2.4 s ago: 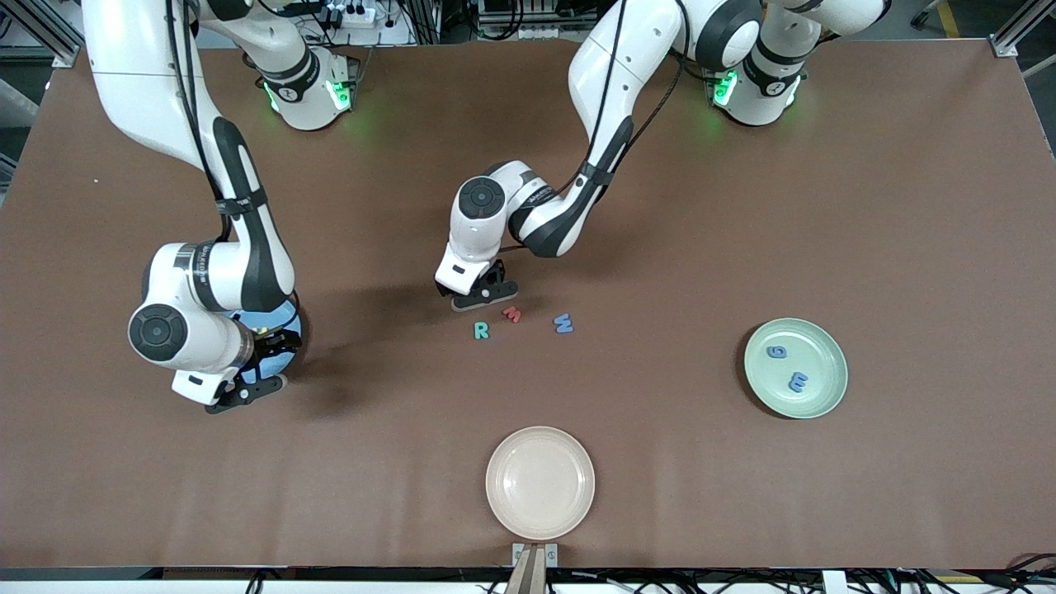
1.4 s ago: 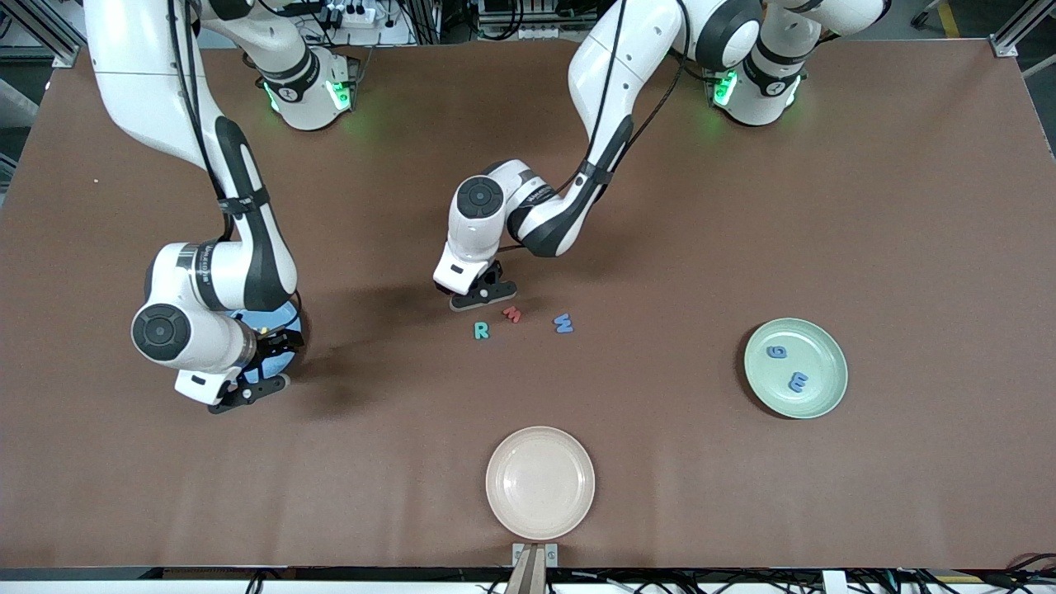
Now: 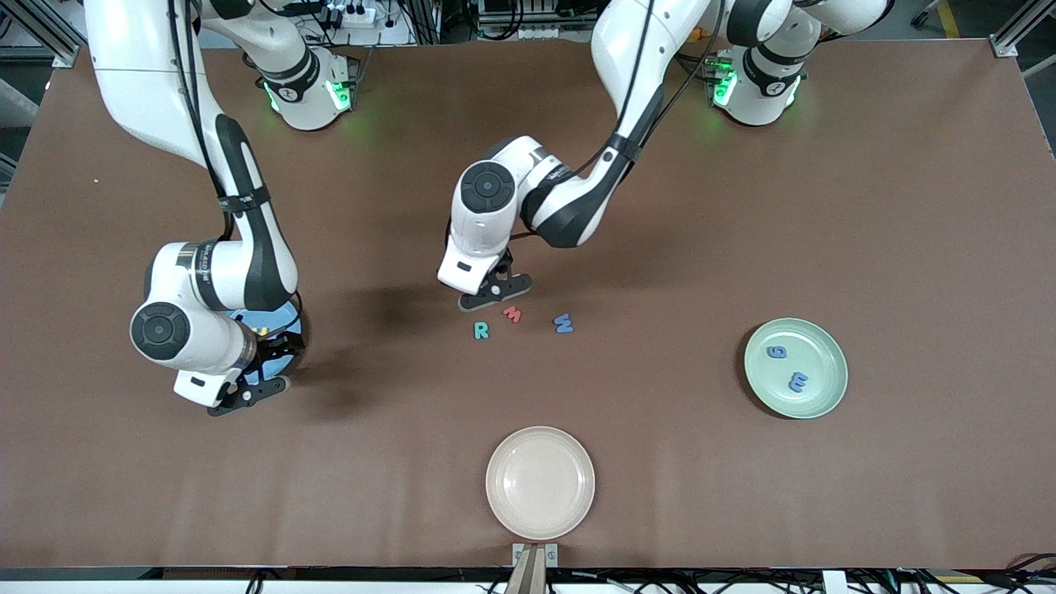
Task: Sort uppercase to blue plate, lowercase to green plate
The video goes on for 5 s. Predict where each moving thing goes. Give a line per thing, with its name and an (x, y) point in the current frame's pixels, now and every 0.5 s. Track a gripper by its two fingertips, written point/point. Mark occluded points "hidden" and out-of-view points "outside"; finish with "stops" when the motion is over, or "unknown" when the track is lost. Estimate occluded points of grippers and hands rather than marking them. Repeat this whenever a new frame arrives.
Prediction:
robot's left gripper: (465, 286)/(478, 281) (512, 311)/(526, 305) (601, 334)/(615, 328) (710, 338)/(725, 335) (762, 321)/(778, 321) (791, 321)/(806, 321) (788, 339)/(806, 339) (786, 352)/(826, 353) (780, 354)/(833, 356) (786, 355)/(841, 357) (792, 354)/(849, 357)
robot's right gripper: (250, 368)/(294, 351) (298, 366)/(345, 353) (366, 350)/(413, 343) (442, 325)/(488, 323) (498, 318)/(543, 314) (524, 323)/(567, 318) (537, 322)/(579, 317) (539, 327)/(581, 321) (539, 329)/(580, 324) (550, 330)/(571, 327) (551, 330)/(567, 328)

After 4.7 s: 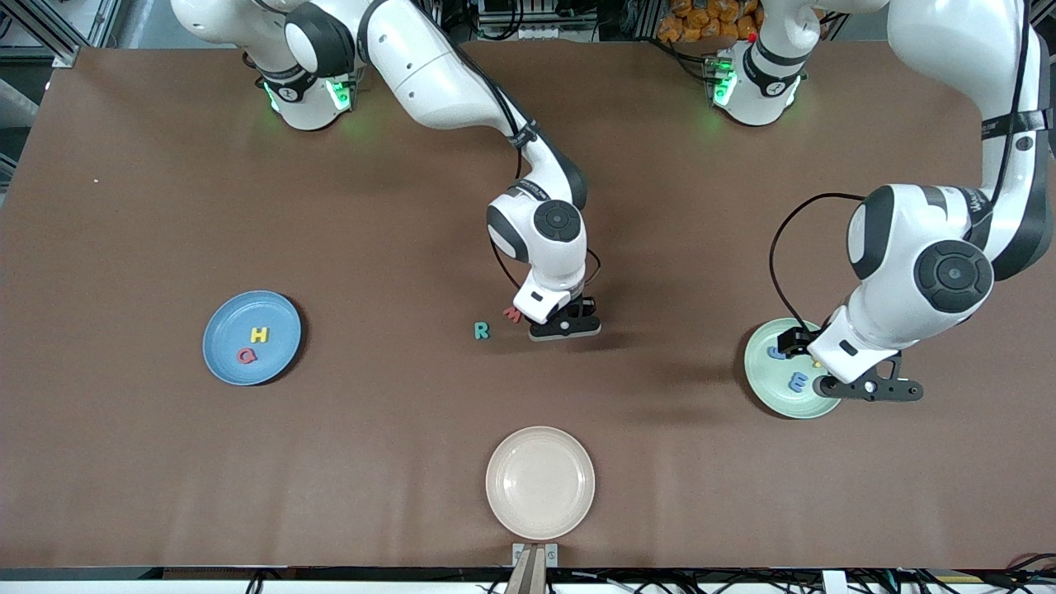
robot's left gripper: (790, 355)/(846, 357) (793, 353)/(850, 356) (771, 347)/(827, 356) (663, 332)/(717, 340) (583, 324)/(631, 338) (526, 313)/(567, 335) (500, 310)/(537, 334) (490, 304)/(525, 330) (495, 294)/(528, 318) (494, 293)/(527, 319) (499, 301)/(529, 325)
robot's right gripper: (552, 330)/(568, 328) (546, 330)/(562, 328) (510, 335)/(527, 332) (416, 350)/(435, 347) (321, 363)/(340, 358) (277, 360)/(295, 354) (232, 354)/(250, 348) (254, 350)/(270, 344) (249, 354)/(283, 341) (245, 362)/(289, 346) (243, 366)/(288, 351)

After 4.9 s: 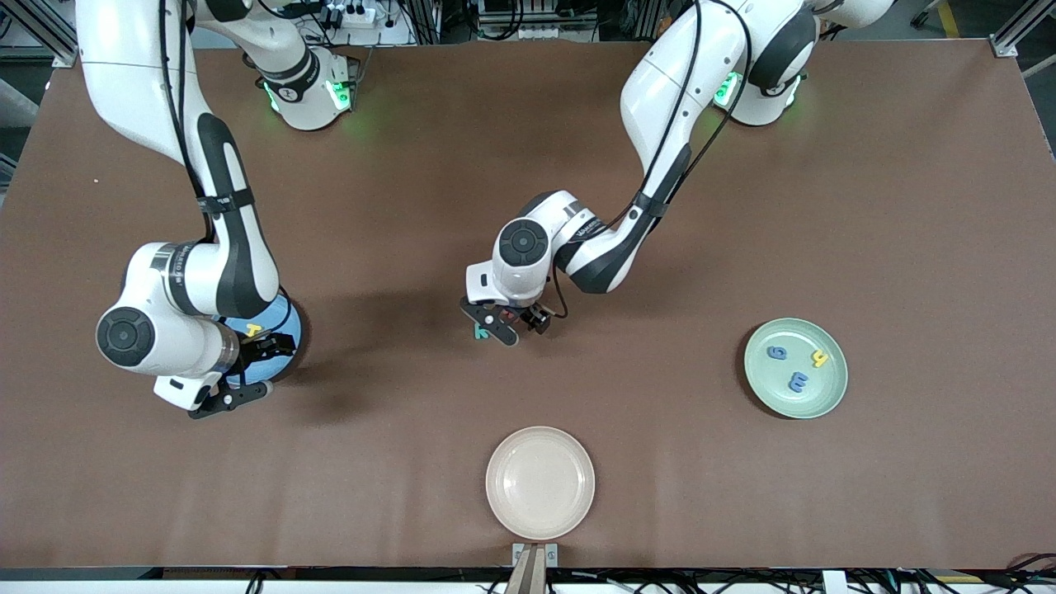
red letter w: (512, 314) (512, 314) hidden hidden hidden hidden hidden hidden hidden (805, 365) (805, 365)
robot's left gripper: (498, 300)/(529, 325) (501, 303)/(529, 325) (501, 304)/(528, 325) (504, 308)/(525, 324) (508, 312)/(521, 323) (514, 305)/(528, 315) (596, 324)/(614, 334) (758, 347)/(776, 359) (808, 357)/(826, 367) (802, 356)/(836, 375) (802, 354)/(856, 375)
robot's right gripper: (243, 366)/(288, 351) (244, 366)/(289, 351) (244, 366)/(289, 351) (244, 366)/(289, 351) (245, 367)/(290, 351) (258, 365)/(303, 350) (303, 356)/(349, 346) (371, 341)/(417, 337) (419, 334)/(463, 330) (451, 329)/(494, 327) (463, 328)/(505, 326)

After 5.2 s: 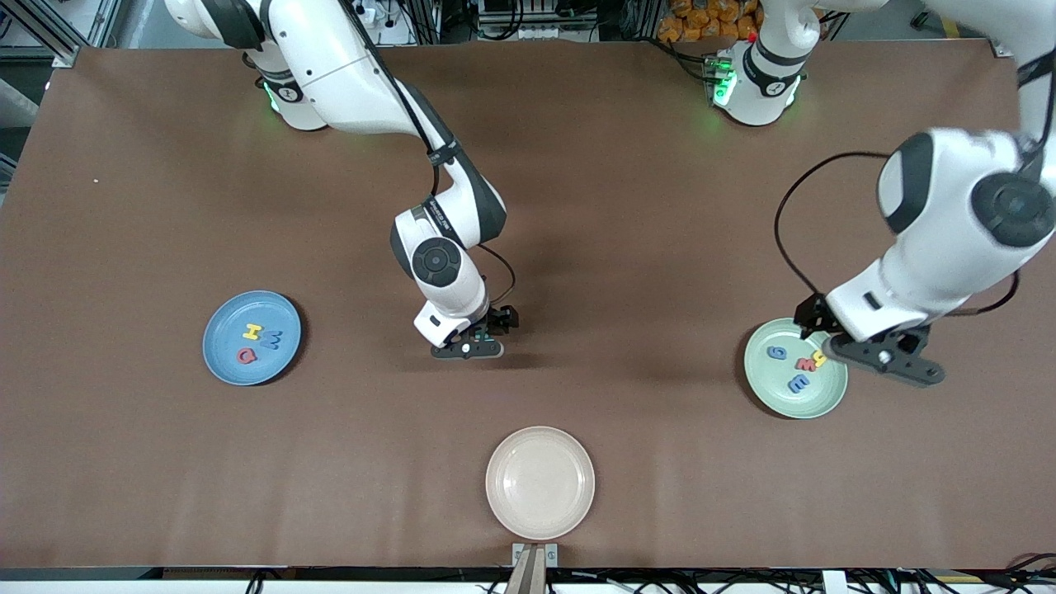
robot's left gripper: (805, 337)/(865, 356) (856, 288)/(925, 303) (892, 260)/(964, 266) (893, 255)/(964, 259) (898, 254)/(970, 258) (910, 254)/(982, 256) (901, 250)/(973, 252) (895, 239)/(965, 243) (882, 231)/(953, 236) (878, 230)/(950, 235) (869, 228)/(944, 234)
robot's right gripper: (463, 330)/(505, 328) (462, 331)/(504, 329) (461, 331)/(502, 330) (464, 336)/(495, 333) (472, 338)/(485, 337) (437, 353)/(450, 352) (344, 378)/(358, 375) (277, 369)/(291, 365) (219, 354)/(232, 349) (203, 358)/(243, 342) (196, 360)/(240, 342)

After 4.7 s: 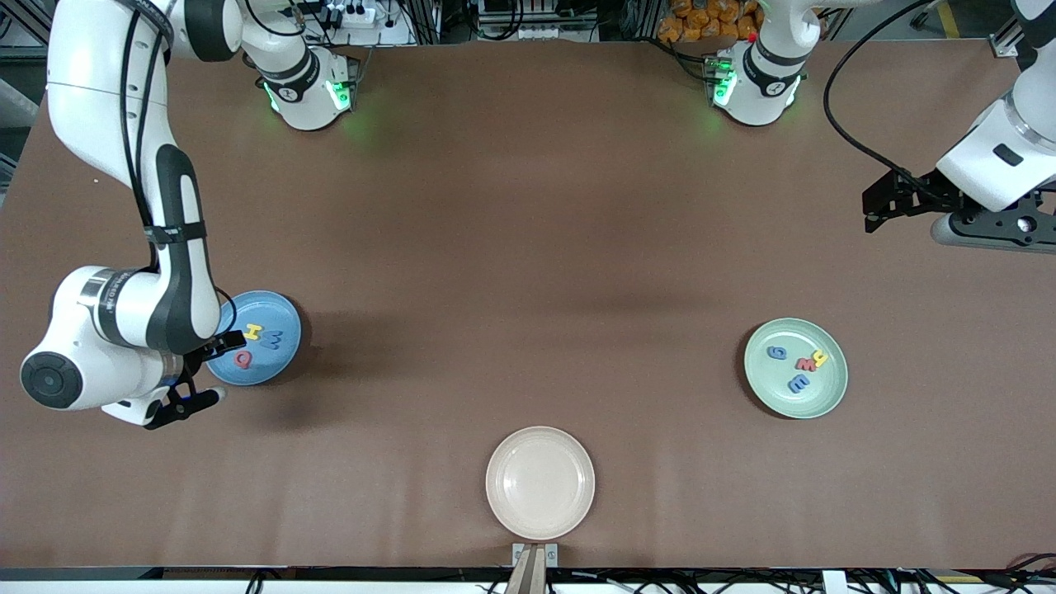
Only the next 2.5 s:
robot's left gripper: (870, 228)/(944, 235) (870, 229)/(944, 233) (895, 231)/(973, 232) (940, 228)/(1023, 226) (924, 214)/(1000, 213) (921, 213)/(997, 213)
robot's right gripper: (198, 360)/(241, 342) (201, 348)/(245, 331) (159, 336)/(213, 321) (79, 309)/(145, 298) (37, 252)/(107, 244) (48, 234)/(115, 228)

